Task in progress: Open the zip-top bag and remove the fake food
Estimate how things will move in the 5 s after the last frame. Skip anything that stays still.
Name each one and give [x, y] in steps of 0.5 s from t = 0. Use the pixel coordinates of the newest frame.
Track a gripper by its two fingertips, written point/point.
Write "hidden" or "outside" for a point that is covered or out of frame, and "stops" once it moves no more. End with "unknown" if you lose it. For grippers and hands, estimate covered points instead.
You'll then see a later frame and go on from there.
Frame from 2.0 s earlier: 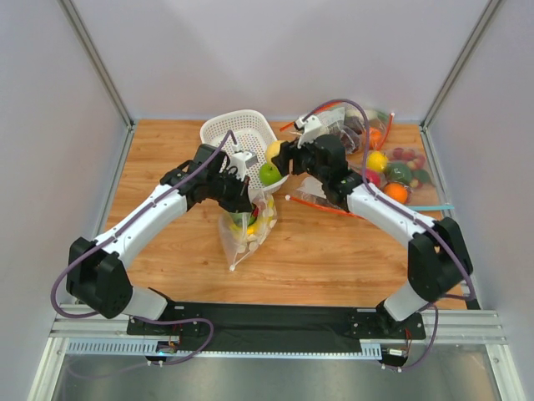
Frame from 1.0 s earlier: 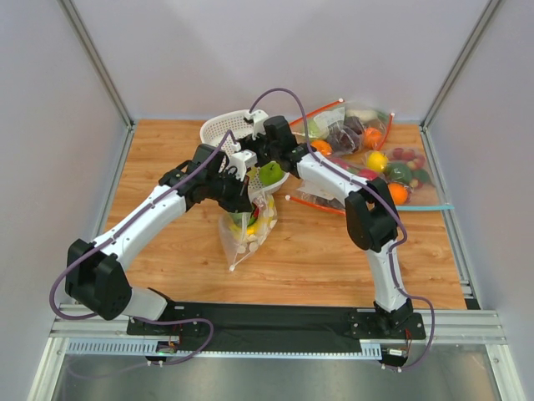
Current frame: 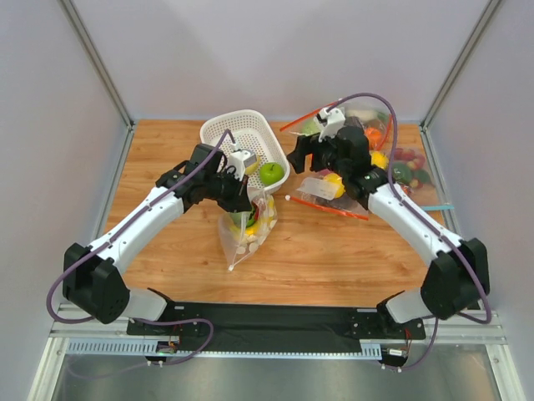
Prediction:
clear polka-dot zip-top bag: [248, 226] [248, 226] [247, 226] [246, 226] [248, 227] [252, 228] [258, 227] [259, 227] stops
red chili pepper: [253, 214] [253, 214] hidden hidden hidden hidden [258, 211] [260, 213] [266, 206] [272, 192] [285, 195]
robot's right gripper: [288, 156]/[312, 148] [261, 212]/[269, 205] [248, 231]/[253, 226] [242, 238]/[248, 232] [244, 229]/[253, 222] [256, 220]/[266, 213] [260, 213]/[273, 206] [258, 215]/[270, 209] [265, 210]/[268, 209] [277, 195]/[281, 194] [299, 201]/[303, 200]

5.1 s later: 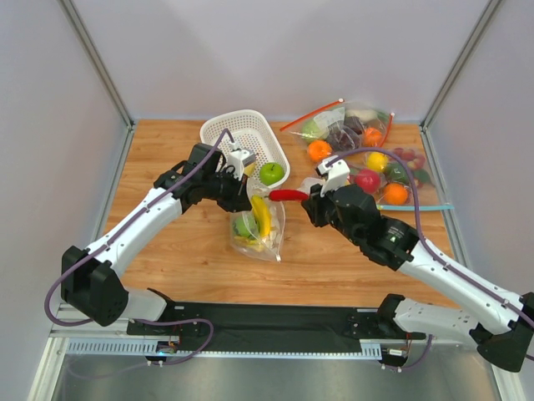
red chili pepper: [288, 195] [323, 164] [318, 128] [277, 118] [253, 145] [248, 146] stops
robot's right gripper: [304, 202]/[308, 200] [338, 174]/[342, 173] [332, 135]/[336, 134] [284, 118]/[287, 117] [255, 140]/[277, 134] [263, 136]/[288, 129] [295, 139]/[324, 131] [269, 192]/[275, 187] [253, 219]/[257, 215] [254, 231]/[259, 227] [256, 228]/[264, 225]

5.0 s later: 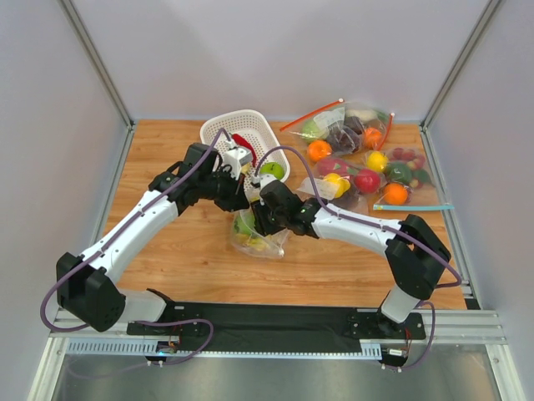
clear polka-dot zip-top bag: [259, 225] [261, 223] [261, 222] [268, 221] [275, 220] [277, 215] [275, 207] [273, 206] [272, 206] [270, 211] [270, 220]
yellow banana bunch: [258, 224] [259, 223] [259, 224] [266, 221] [272, 218] [271, 210] [264, 201] [263, 200] [266, 200] [280, 204] [293, 214]
small green striped melon: [245, 224] [246, 227] [245, 231] [253, 232] [260, 231] [257, 222] [251, 213] [249, 210] [251, 212] [258, 221] [255, 224]
robot's left gripper: [249, 206]/[249, 206] [250, 206]/[250, 206] [250, 206]/[250, 206] [248, 205]/[248, 205] [244, 197]/[248, 199] [240, 208]/[250, 215] [248, 232]/[260, 237] [249, 233]/[263, 236] [252, 236]/[252, 236] [240, 241]/[240, 241] [235, 239]/[235, 239]
robot's right gripper: [257, 228]/[266, 224] [264, 228]/[277, 223] [263, 225]/[270, 222] [274, 216]/[281, 213] [282, 221]/[289, 219] [280, 211]/[287, 210] [273, 206]/[279, 206] [270, 205]/[275, 205] [274, 204]/[280, 205] [289, 205]/[295, 205] [302, 211]/[308, 209]

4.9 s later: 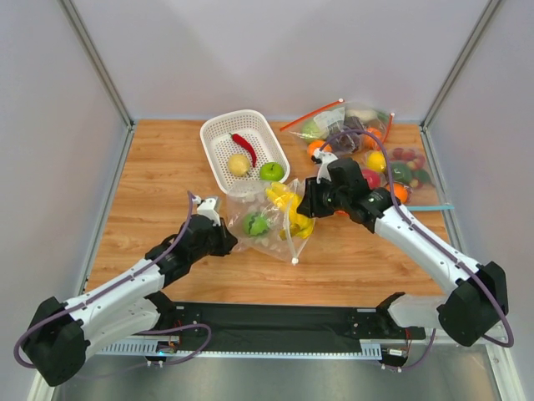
clear polka-dot zip-top bag: [270, 218] [268, 226] [264, 232] [259, 234] [256, 231] [252, 235] stops
yellow banana bunch: [291, 209] [299, 231] [306, 253] [312, 261] [312, 250] [294, 224] [261, 169] [250, 151] [250, 156] [243, 155] [243, 155]
small green striped melon: [256, 224] [252, 225] [248, 227] [243, 228] [243, 228] [236, 230] [236, 232] stops
robot's left gripper: [236, 239]/[236, 239] [234, 234]/[234, 234] [235, 228]/[235, 228] [224, 229]/[224, 229] [222, 237]/[222, 237] [221, 238]/[221, 238] [222, 244]/[222, 244] stops
robot's right gripper: [299, 209]/[306, 208] [307, 230]/[314, 228] [313, 253]/[319, 250] [319, 261]/[325, 258] [319, 240]/[325, 237] [313, 236]/[319, 232] [270, 166]/[277, 164] [260, 145]/[266, 144] [252, 145]/[275, 138] [273, 151]/[296, 144] [302, 228]/[318, 222]

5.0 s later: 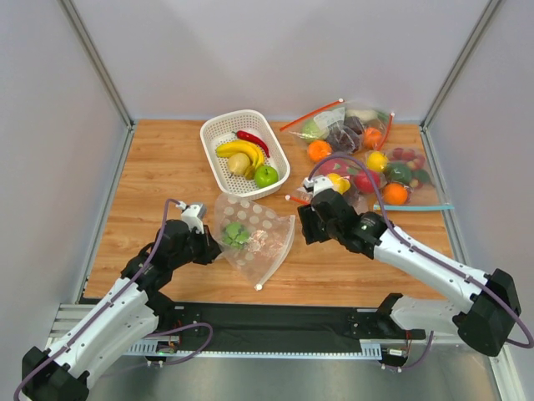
small green striped melon: [236, 236] [238, 238] [240, 241] [239, 246] [237, 249] [235, 248] [236, 248] [249, 249] stops
robot's left gripper: [223, 248]/[223, 248] [228, 248]/[228, 248] [235, 256]/[235, 256] [225, 249]/[238, 251] [215, 242]/[231, 243] [209, 240]/[226, 237] [216, 243]/[230, 239] [228, 244]/[229, 243] stops
robot's right gripper: [304, 231]/[320, 225] [288, 251]/[302, 246] [272, 244]/[285, 239] [267, 239]/[279, 233] [269, 239]/[281, 234] [271, 240]/[283, 234] [270, 245]/[283, 239] [259, 244]/[273, 237] [246, 246]/[261, 236] [238, 255]/[256, 243] [232, 254]/[251, 241]

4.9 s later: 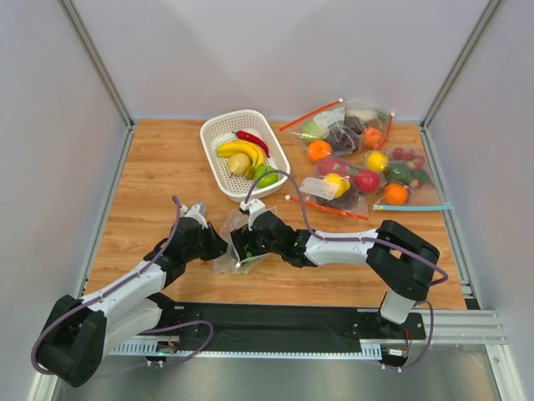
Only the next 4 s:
clear polka-dot zip-top bag: [244, 242] [247, 246] [248, 246] [253, 245] stops
small green striped melon: [249, 252] [258, 255] [284, 231] [308, 205] [289, 167] [256, 159] [240, 182] stops
robot's left gripper: [230, 246]/[230, 246] [229, 246]/[229, 246] [225, 248]/[225, 248] [216, 243]/[232, 241] [200, 228]/[225, 226] [186, 224]/[213, 223] [183, 226]/[210, 226] [181, 216]/[209, 218] [179, 200]/[209, 205]
robot's right gripper: [232, 254]/[252, 241] [243, 257]/[262, 245] [260, 234]/[281, 223] [303, 205]/[326, 199] [285, 163]/[307, 157] [248, 156]/[266, 150] [235, 171]/[257, 162] [259, 165]/[284, 154] [334, 187]/[367, 184]

